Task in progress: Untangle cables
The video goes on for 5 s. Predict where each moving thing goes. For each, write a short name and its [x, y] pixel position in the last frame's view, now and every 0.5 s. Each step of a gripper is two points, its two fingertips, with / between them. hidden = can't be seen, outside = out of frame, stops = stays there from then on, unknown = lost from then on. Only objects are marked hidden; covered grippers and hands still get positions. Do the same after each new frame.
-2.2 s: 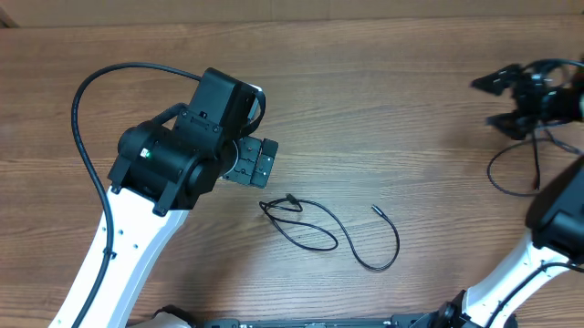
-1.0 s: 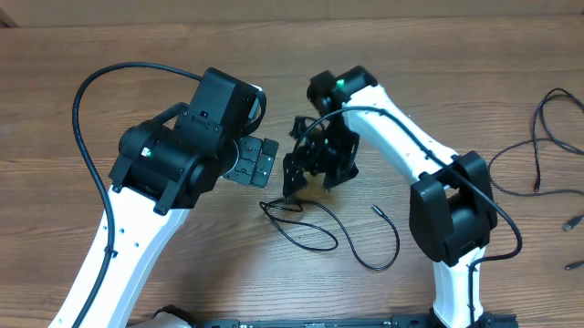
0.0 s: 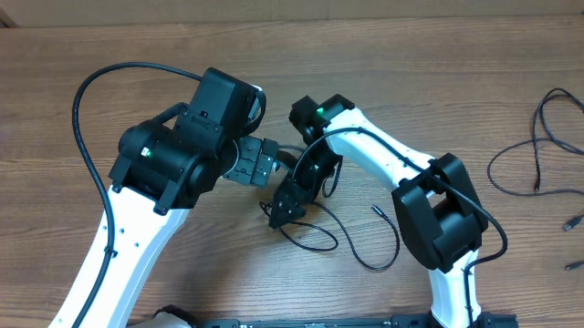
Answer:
short black cable with silver plug: [326, 230] [353, 213] [380, 197] [394, 182] [397, 171] [429, 129] [469, 90] [500, 99] [508, 109] stops
robot's right gripper: [274, 225]/[285, 203] [288, 243]/[288, 243] [354, 177]/[354, 177] [392, 132]/[392, 132] [389, 120]/[389, 120] [421, 79]/[421, 79] [515, 35]/[515, 35] [521, 50]/[563, 77] [476, 76]/[515, 104] [470, 74]/[507, 103] [470, 74]/[507, 103]

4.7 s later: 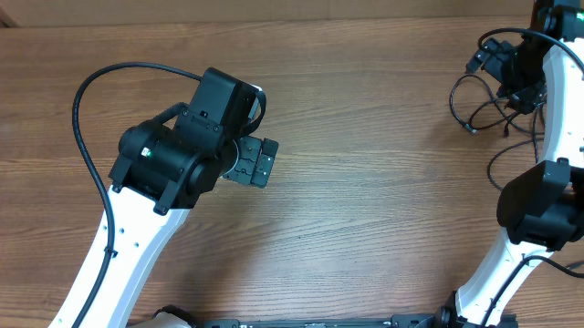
robot's left gripper: [208, 139]/[263, 156] [211, 132]/[267, 148] [224, 107]/[277, 120] [176, 154]/[227, 165] [163, 191]/[208, 189] [157, 195]/[202, 190] stops
robot's right gripper: [470, 74]/[507, 103] [470, 74]/[507, 103] [470, 74]/[507, 103] [470, 74]/[507, 103] [470, 74]/[507, 103] [470, 74]/[507, 103] [470, 74]/[507, 103] [470, 74]/[507, 103] [454, 49]/[495, 75] outside/[458, 0] [414, 66]/[456, 77]

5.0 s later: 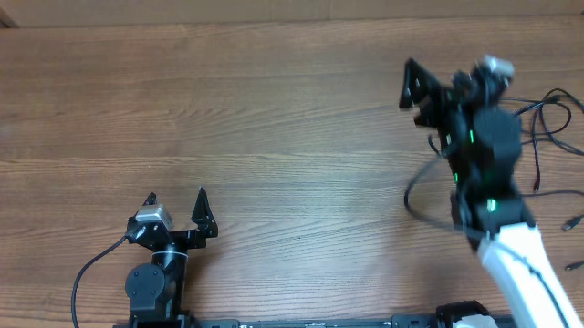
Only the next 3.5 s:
robot's right gripper: [414, 66]/[456, 77] [439, 141]/[479, 143] [442, 164]/[480, 172] [437, 179]/[479, 185] [424, 184]/[473, 181] stops

